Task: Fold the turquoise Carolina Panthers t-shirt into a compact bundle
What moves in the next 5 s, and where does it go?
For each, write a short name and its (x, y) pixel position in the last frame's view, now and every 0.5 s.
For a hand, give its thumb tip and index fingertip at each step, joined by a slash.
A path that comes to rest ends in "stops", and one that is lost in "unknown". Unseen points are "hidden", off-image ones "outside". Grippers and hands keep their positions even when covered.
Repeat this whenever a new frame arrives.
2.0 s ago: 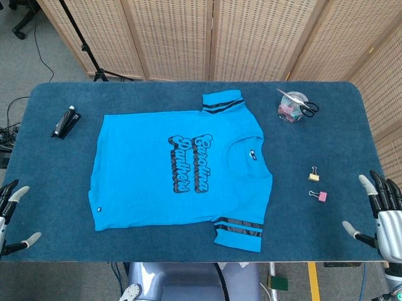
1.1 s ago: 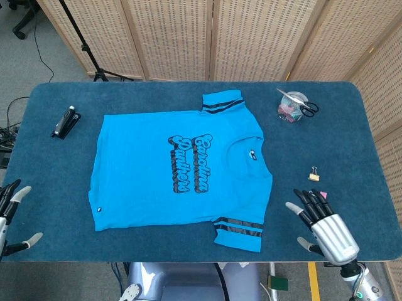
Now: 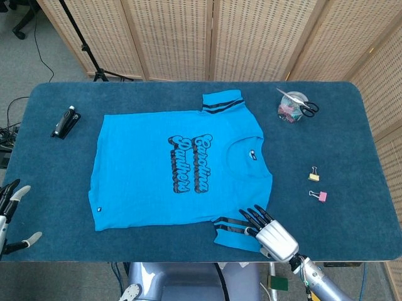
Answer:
left robot hand: (41, 233)/(30, 187) (41, 233)/(30, 187) (40, 233)/(29, 186) (40, 233)/(28, 187) (42, 233)/(31, 187) (61, 236)/(63, 197) (88, 236)/(91, 213) (95, 233)/(98, 217) (101, 232)/(105, 218) (103, 230)/(106, 222) (102, 227)/(104, 222)
right robot hand: (261, 250)/(246, 233) (260, 252)/(246, 237) (257, 249)/(244, 233) (255, 244)/(250, 240) (254, 245)/(251, 241) (251, 248)/(248, 244) (254, 242)/(252, 239) (257, 242)/(254, 239) (259, 240)/(256, 238) stops

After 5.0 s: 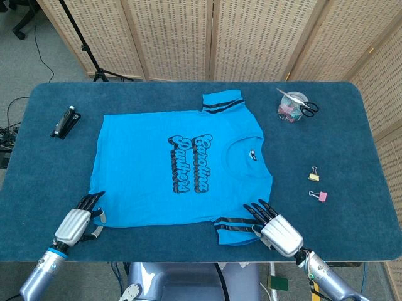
turquoise Carolina Panthers t-shirt: (186, 169) (187, 169) (184, 178) (181, 196) (179, 208) (179, 213) (178, 210) (179, 191) (182, 179) (184, 174) (184, 172)
left robot hand: (102, 227)/(104, 222) (102, 230)/(104, 226) (97, 244)/(99, 240) (90, 264)/(92, 261) (86, 279)/(89, 275) (85, 285)/(87, 282) (84, 268)/(87, 264) (85, 219)/(88, 214) (95, 176)/(97, 171) (101, 160)/(102, 156) (105, 160)/(102, 128)
right robot hand: (261, 238)/(259, 236) (258, 245)/(255, 241) (257, 260)/(253, 257) (258, 280)/(254, 277) (259, 300)/(254, 299) (260, 300)/(256, 300) (266, 277)/(260, 273) (270, 215)/(267, 212) (259, 160)/(257, 156) (251, 132)/(249, 128) (249, 122)/(248, 112)

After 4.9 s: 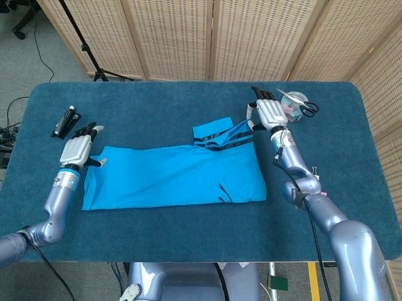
left robot hand: (106, 159)/(103, 127) (100, 162)/(97, 129) (93, 169)/(94, 137) (86, 190)/(90, 158) (82, 207)/(91, 177) (84, 214)/(96, 185) (89, 212)/(100, 188) (90, 212)/(94, 203) (88, 212)/(89, 206) (87, 212)/(89, 206) (86, 208)/(87, 202)
right robot hand: (249, 122)/(247, 118) (249, 125)/(252, 87) (254, 124)/(257, 84) (288, 166)/(290, 122) (313, 198)/(318, 153) (320, 212)/(329, 165) (321, 211)/(331, 164) (320, 211)/(329, 164) (319, 211)/(328, 164) stops

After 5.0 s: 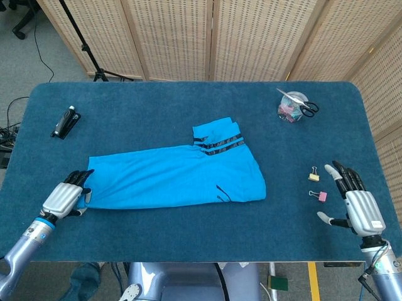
turquoise Carolina Panthers t-shirt: (182, 174) (169, 176) (142, 180) (114, 185) (107, 187) (119, 185) (136, 186) (140, 186) (142, 188) stops
left robot hand: (86, 208)/(87, 202) (69, 206)/(70, 201) (36, 203)/(37, 197) outside (24, 186)/(24, 177) (61, 184)/(62, 175) (138, 202)/(142, 195) (160, 222)/(165, 216) (154, 221)/(167, 188) (150, 198)/(162, 158) (152, 182)/(163, 152)
right robot hand: (318, 213)/(325, 166) (316, 214)/(323, 167) (314, 215)/(320, 168) (314, 215)/(319, 168) (315, 215)/(320, 168) (316, 215)/(322, 168) (317, 215)/(324, 168) (317, 215)/(324, 167) (317, 215)/(324, 167) (319, 213)/(328, 165) (324, 209)/(334, 162)

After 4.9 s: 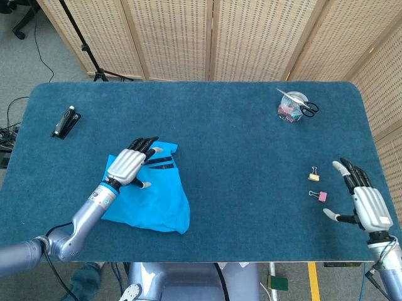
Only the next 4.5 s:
left robot hand: (150, 184)/(162, 150) (159, 176)/(166, 159) (166, 181)/(171, 166) (171, 182)/(178, 167) (173, 180)/(179, 169) (174, 177)/(178, 171) (175, 177)/(178, 172) (176, 172)/(180, 168) (180, 174)/(185, 169) (180, 179)/(202, 150)

